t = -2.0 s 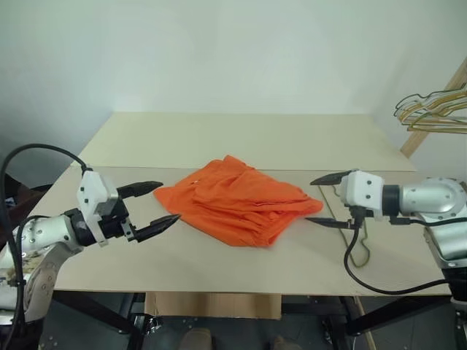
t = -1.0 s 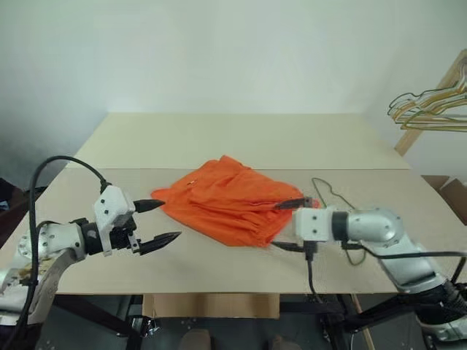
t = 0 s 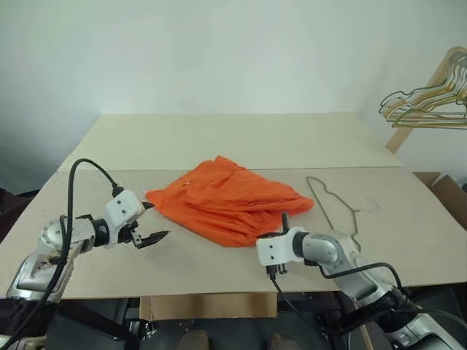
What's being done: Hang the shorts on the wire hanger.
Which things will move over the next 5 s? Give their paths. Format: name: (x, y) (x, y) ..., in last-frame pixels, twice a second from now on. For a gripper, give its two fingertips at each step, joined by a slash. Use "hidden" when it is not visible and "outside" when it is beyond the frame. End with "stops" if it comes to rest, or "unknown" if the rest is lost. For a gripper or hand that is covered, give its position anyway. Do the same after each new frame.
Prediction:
orange shorts: (228, 203) (232, 209) (233, 211) (230, 211) (230, 211) (230, 211) (229, 209) (219, 207) (222, 160) (216, 120) (217, 209)
green wire hanger: (341, 212) (339, 211) (337, 210) (333, 209) (332, 209) (331, 209) (328, 208) (327, 206) (327, 207) (319, 203) (319, 205)
left gripper: (155, 205)/(169, 232) (163, 205)/(169, 224) (164, 205)/(166, 225) (157, 210)/(156, 236) (162, 201)/(163, 228) (165, 214)/(165, 224) (161, 221)/(161, 224) (147, 203)/(148, 207) (157, 126)/(159, 130) (134, 109)/(137, 114) (139, 260)/(141, 264)
right gripper: (257, 236)/(258, 240) (272, 237)/(274, 243) (276, 236)/(278, 243) (276, 234)/(277, 242) (275, 235)/(276, 243) (273, 236)/(275, 243) (271, 233)/(271, 240) (266, 208)/(267, 214) (272, 148)/(273, 152) (283, 127)/(284, 132) (264, 217)/(267, 224)

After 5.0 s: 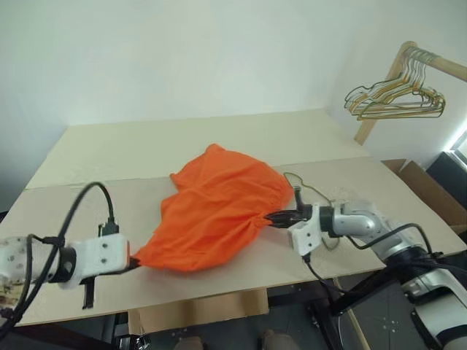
orange shorts: (217, 209) (214, 229) (215, 235) stops
green wire hanger: (319, 205) (317, 204) (321, 205) (323, 204) (325, 203) (319, 201) (322, 169) (298, 127) (244, 113) (228, 115) (229, 128)
left gripper: (139, 260)/(141, 264) (139, 286)/(139, 300) (132, 266)/(129, 302) (152, 222)/(153, 265) (189, 196)/(195, 239) (200, 206)/(204, 250) (203, 180)/(215, 211) (216, 153)/(231, 165) (231, 128)/(236, 131) (221, 122)/(223, 125) (222, 132)/(223, 135)
right gripper: (264, 217)/(267, 224) (281, 234)/(287, 245) (298, 227)/(306, 248) (310, 209)/(314, 228) (306, 216)/(310, 223) (306, 219)/(309, 223) (314, 186)/(314, 200) (299, 163)/(302, 177) (261, 158)/(259, 163) (249, 160)/(248, 163) (256, 161)/(247, 171)

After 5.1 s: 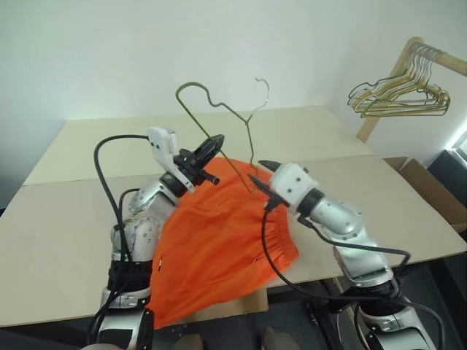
green wire hanger: (230, 131) (204, 101) (205, 106) (213, 112) (217, 115) (220, 115) (227, 108) (287, 155) (336, 215) (329, 228) (313, 226)
left gripper: (223, 135)/(224, 137) (182, 109)/(185, 113) (183, 116)/(185, 119) (191, 122)/(193, 125) (196, 125)/(198, 128) (199, 125)/(201, 128) (211, 142)/(214, 151) (210, 185)/(214, 207) (207, 215)/(212, 246) (208, 219)/(212, 251) (206, 220)/(212, 252)
right gripper: (258, 161)/(247, 174) (291, 199)/(288, 208) (275, 197)/(274, 205) (257, 190)/(257, 198) (255, 190)/(255, 198) (251, 197)/(250, 201) (251, 192)/(250, 195) (302, 224)/(302, 228) (348, 267)/(349, 270) (347, 278)/(348, 281) (337, 277)/(337, 280)

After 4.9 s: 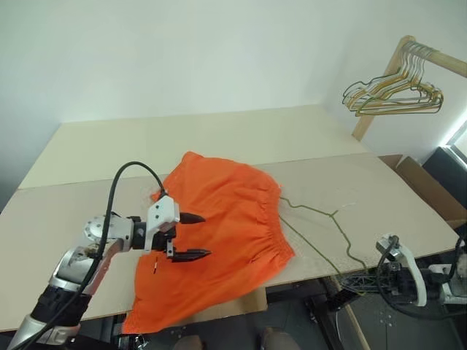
orange shorts: (210, 239) (208, 238) (213, 236) (217, 233) (223, 229) (212, 232) (204, 235) (202, 238) (201, 240) (199, 241) (197, 239)
green wire hanger: (317, 228) (297, 217) (293, 205) (289, 192) (290, 175) (265, 173) (243, 171) (239, 174) (236, 176) (233, 181) (230, 174)
left gripper: (206, 220)/(212, 252) (207, 221)/(213, 252) (207, 224)/(213, 255) (209, 213)/(216, 245) (212, 201)/(220, 233) (212, 168)/(214, 201) (213, 138)/(209, 171) (209, 157)/(207, 178) (205, 167)/(209, 175) (201, 173)/(204, 179) (199, 168)/(202, 173)
right gripper: (340, 280)/(341, 284) (323, 265)/(323, 268) (315, 246)/(316, 249) (308, 236)/(309, 239) (305, 223)/(306, 226) (291, 214)/(292, 217) (279, 206)/(279, 209) (279, 206)/(279, 210) (278, 206)/(278, 209) (278, 198)/(276, 206) (274, 201)/(270, 212)

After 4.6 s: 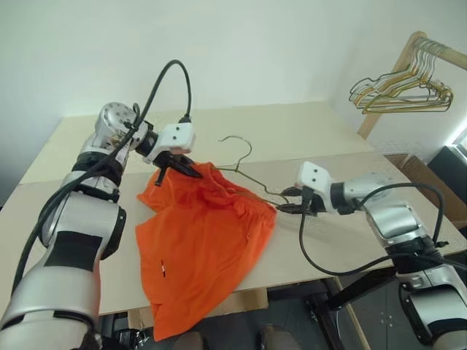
orange shorts: (198, 241) (197, 239) (195, 237) (195, 235) (201, 232) (211, 229) (219, 225) (224, 219) (227, 219) (229, 220) (231, 221)
green wire hanger: (231, 180) (229, 173) (227, 165) (224, 161) (212, 165) (207, 173) (207, 176) (212, 173) (215, 173) (218, 173) (220, 174)
left gripper: (200, 172)/(203, 177) (199, 167)/(201, 172) (197, 161)/(199, 166) (194, 159)/(196, 163) (182, 161)/(184, 167) (175, 167)/(177, 172) (173, 170)/(175, 174) (179, 168)/(180, 172) (183, 169)/(184, 173) (186, 169)/(188, 174) (189, 169)/(191, 175)
right gripper: (281, 193)/(276, 208) (272, 202)/(269, 213) (262, 212)/(262, 217) (259, 216)/(260, 219) (268, 208)/(269, 211) (276, 197)/(276, 200) (278, 180)/(277, 184) (266, 164)/(265, 170) (258, 167)/(257, 175) (261, 166)/(259, 182) (263, 166)/(259, 188)

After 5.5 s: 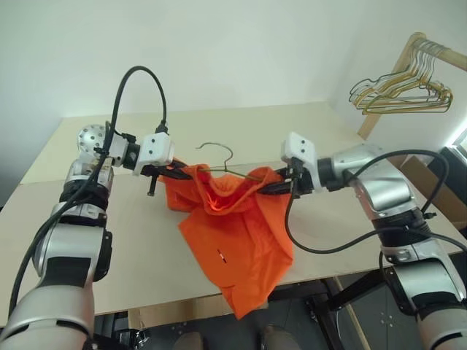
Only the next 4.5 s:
orange shorts: (233, 225) (233, 226) (250, 222) (276, 213) (314, 197) (379, 184) (395, 177) (399, 181) (401, 185) (400, 189)
green wire hanger: (223, 180) (225, 181) (245, 170) (276, 149) (345, 133) (440, 131) (462, 122) (464, 135) hidden hidden
left gripper: (192, 171)/(193, 178) (193, 171)/(194, 182) (186, 155)/(188, 175) (176, 132)/(184, 160) (186, 114)/(194, 147) (195, 121)/(204, 155) (200, 127)/(209, 162) (197, 131)/(208, 164) (195, 125)/(205, 160) (193, 123)/(204, 158)
right gripper: (266, 174)/(256, 191) (263, 182)/(259, 191) (283, 179)/(281, 184) (314, 166)/(312, 171) (367, 153)/(365, 159) (443, 148)/(441, 157) outside outside outside outside

